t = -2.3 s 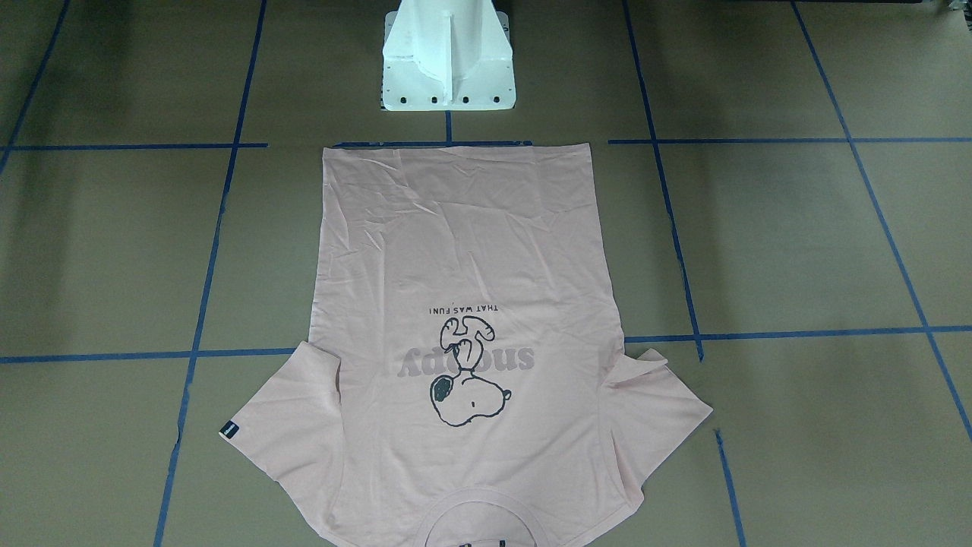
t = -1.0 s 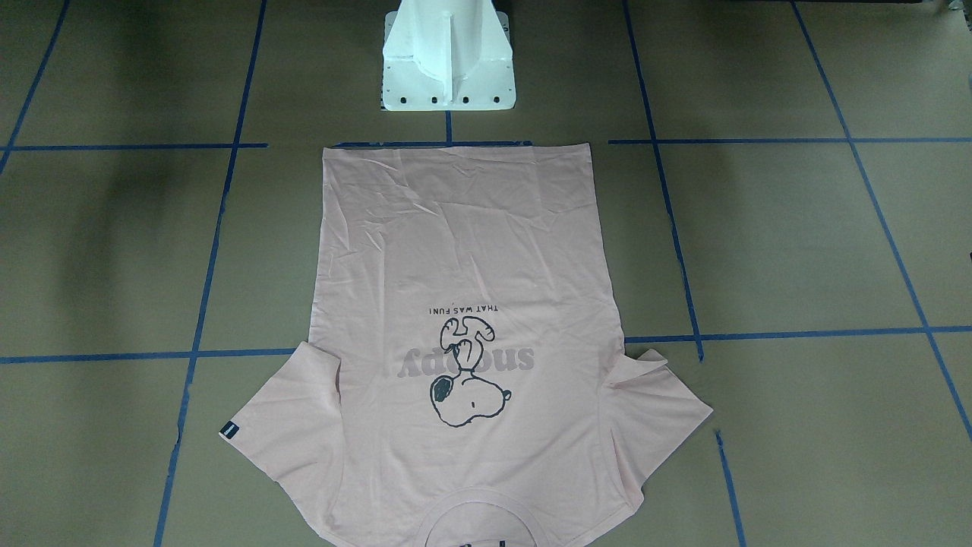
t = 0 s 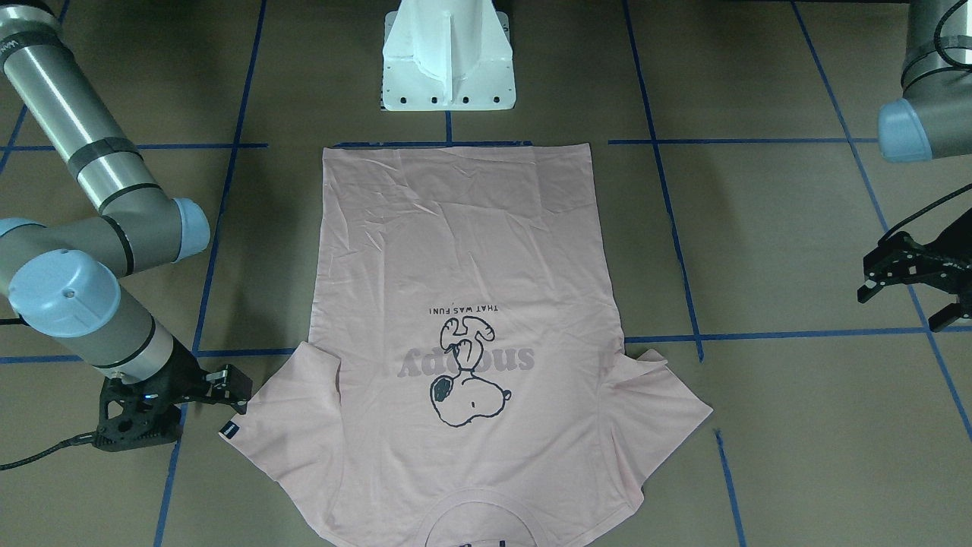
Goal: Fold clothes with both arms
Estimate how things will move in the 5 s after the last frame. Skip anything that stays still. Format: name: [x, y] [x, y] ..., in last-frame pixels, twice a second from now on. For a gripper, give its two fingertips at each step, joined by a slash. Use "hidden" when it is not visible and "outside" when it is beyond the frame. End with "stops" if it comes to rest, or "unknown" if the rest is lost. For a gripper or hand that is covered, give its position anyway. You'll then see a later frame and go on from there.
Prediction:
robot's left gripper: [928, 326]/[862, 299] [926, 327]/[859, 300] [925, 325]/[859, 298] [925, 325]/[859, 297] [925, 324]/[859, 296] [925, 324]/[859, 296] [925, 324]/[859, 296] [925, 326]/[859, 298] [916, 332]/[850, 305] [815, 355]/[755, 344] [753, 401]/[698, 403]
robot's right gripper: [243, 412]/[181, 422] [263, 421]/[204, 430] [264, 424]/[207, 432] [257, 428]/[220, 434] [243, 432]/[242, 433] [279, 425]/[278, 425] [372, 405]/[371, 406] [407, 412]/[405, 413] [438, 396]/[396, 408] [418, 345]/[355, 346] [331, 308]/[264, 305]

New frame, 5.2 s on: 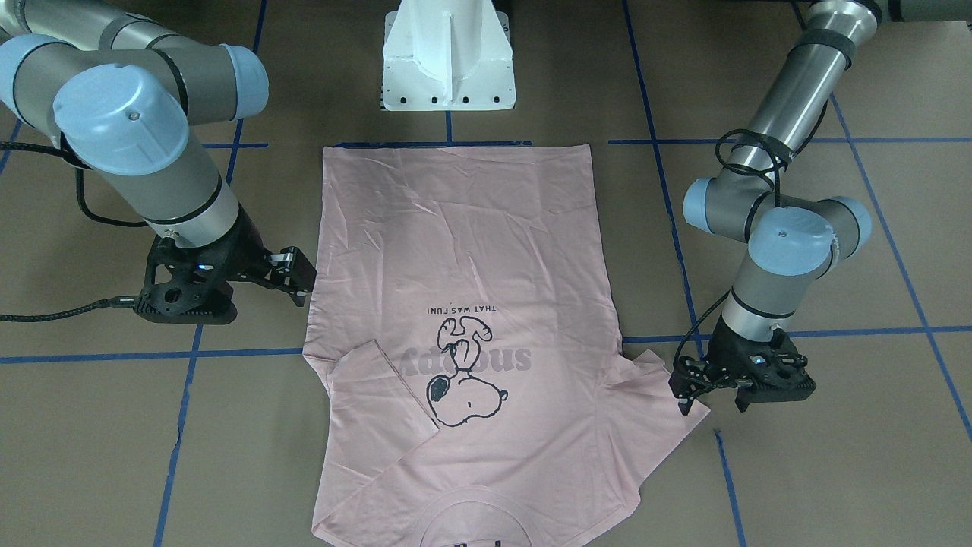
robot's left gripper: [738, 408]/[685, 410] [721, 407]/[675, 408] [710, 408]/[680, 409] [692, 411]/[691, 411] [644, 397]/[643, 397] [562, 411]/[561, 411] [546, 417]/[543, 418] [556, 395]/[503, 399] [609, 310]/[555, 309] [657, 227]/[604, 219] [663, 216]/[611, 208]
robot's right gripper: [304, 302]/[237, 300] [291, 301]/[223, 301] [292, 302]/[224, 302] [294, 303]/[226, 303] [296, 302]/[229, 302] [296, 301]/[229, 301] [296, 300]/[230, 299] [295, 298]/[230, 300] [306, 235]/[248, 235] [353, 166]/[303, 164] [352, 151]/[306, 149]

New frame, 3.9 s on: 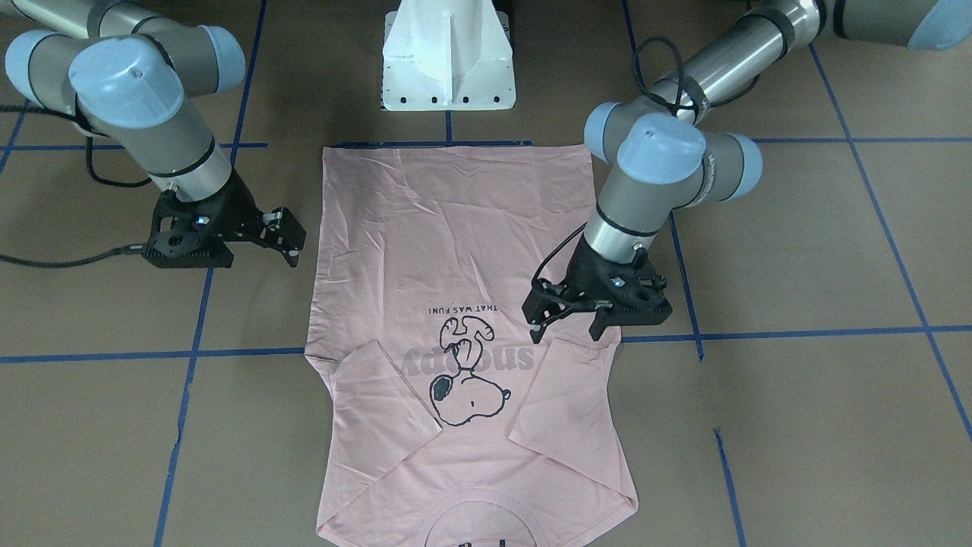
robot's left gripper: [591, 338]/[536, 339] [649, 242]/[595, 235] [663, 217]/[611, 209] [663, 216]/[611, 208] [663, 217]/[611, 209] [661, 217]/[609, 209] [660, 218]/[608, 210] [649, 209]/[599, 205] [613, 154]/[571, 163] [600, 138]/[563, 151] [602, 142]/[567, 157]
robot's right gripper: [296, 263]/[236, 264] [342, 179]/[290, 178] [355, 151]/[309, 150] [347, 155]/[301, 151] [346, 153]/[303, 149] [335, 154]/[320, 153] [327, 154]/[327, 154] [328, 152]/[328, 152] [330, 150]/[330, 150] stops

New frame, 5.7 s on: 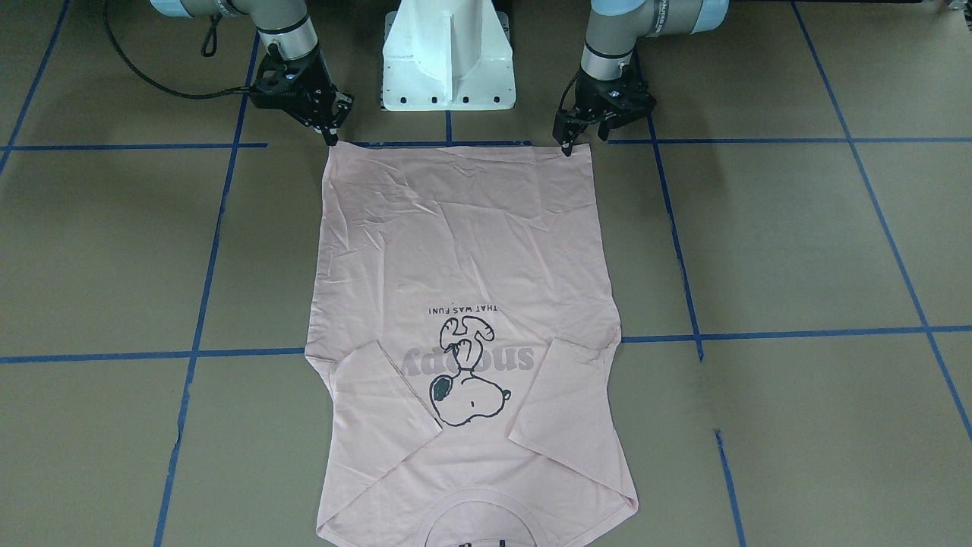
pink Snoopy T-shirt: [468, 356] [468, 356] [468, 356] [467, 351] [465, 342] [464, 316] [462, 289] [462, 281] [464, 305] [466, 320] [468, 324]
robot's left gripper: [599, 141]/[566, 155] [597, 144]/[567, 156] [585, 150]/[570, 156] [573, 150]/[572, 151] [568, 118]/[568, 118] [564, 42]/[563, 42] [564, 35]/[562, 35] [590, 119]/[589, 119] [614, 243]/[613, 243] [645, 330]/[644, 331] [650, 348]/[649, 348]
robot's right gripper: [334, 145]/[333, 145] [334, 145]/[333, 145] [333, 145]/[333, 145] [332, 143]/[332, 143] [319, 121]/[319, 121] [304, 59]/[304, 59] [310, 73]/[309, 73] [311, 181]/[311, 181] [323, 324]/[323, 324] [315, 403]/[314, 403] [303, 421]/[303, 421]

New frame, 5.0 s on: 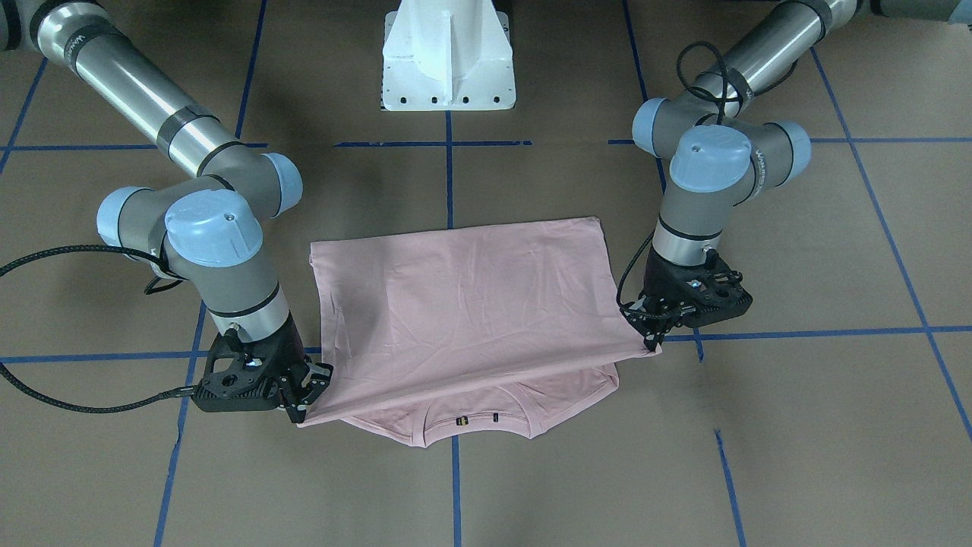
pink Snoopy T-shirt: [468, 324] [469, 324] [469, 325] [469, 325] [469, 325] [469, 325] [469, 325] [469, 325] [451, 312] [430, 297] [405, 270]
robot's left gripper: [652, 347]/[650, 347] [640, 351]/[639, 351] [653, 345]/[623, 352] [656, 329]/[604, 339] [633, 302]/[582, 312] [619, 294]/[569, 304] [614, 292]/[564, 302] [616, 293]/[566, 303] [616, 293]/[566, 303] [613, 293]/[564, 302] [608, 290]/[557, 298]
robot's right gripper: [303, 420]/[302, 420] [321, 415]/[321, 415] [335, 408]/[320, 409] [350, 350]/[293, 355] [351, 255]/[297, 253] [342, 245]/[291, 242] [340, 254]/[289, 250] [338, 255]/[309, 253] [326, 253]/[325, 253] [314, 233]/[312, 233] [274, 151]/[273, 151]

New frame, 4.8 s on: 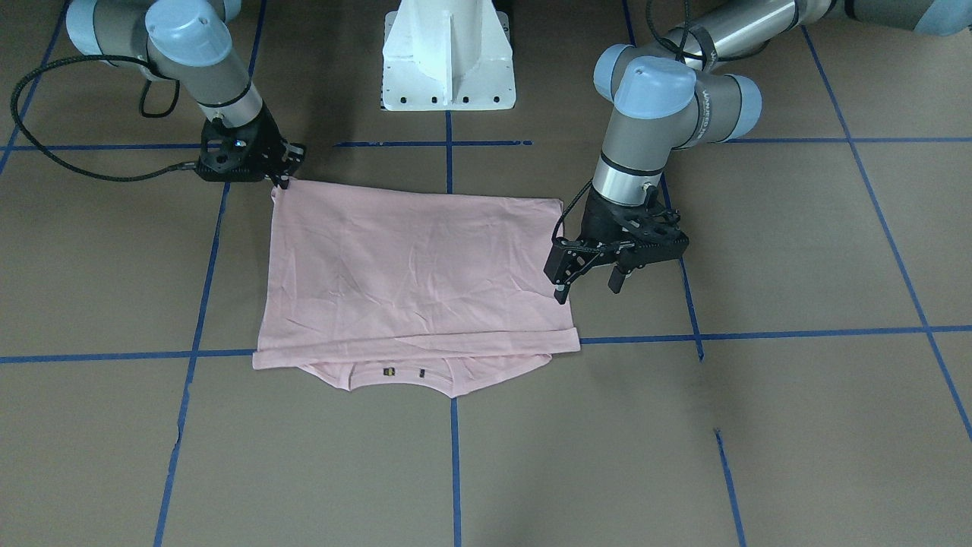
pink Snoopy T-shirt: [416, 287] [384, 239] [363, 208] [363, 208] [363, 208] [363, 208] [363, 208] [363, 208] [363, 208] [386, 228] [409, 247]
robot's left gripper: [611, 292]/[561, 301] [602, 286]/[552, 294] [583, 268]/[533, 274] [541, 199]/[498, 213] [527, 169]/[488, 187] [530, 178]/[493, 197] [528, 180]/[494, 197] [522, 184]/[498, 196] [507, 188]/[507, 189] [521, 206]/[520, 206] [555, 259]/[554, 259]
robot's right gripper: [284, 184]/[283, 184] [283, 99]/[282, 99] [306, 80]/[283, 79] [322, 107]/[276, 109] [328, 120]/[283, 129] [328, 122]/[283, 131] [325, 122]/[281, 132] [322, 123]/[278, 132] [320, 126]/[276, 134] [322, 132]/[278, 139] [324, 134]/[280, 141]

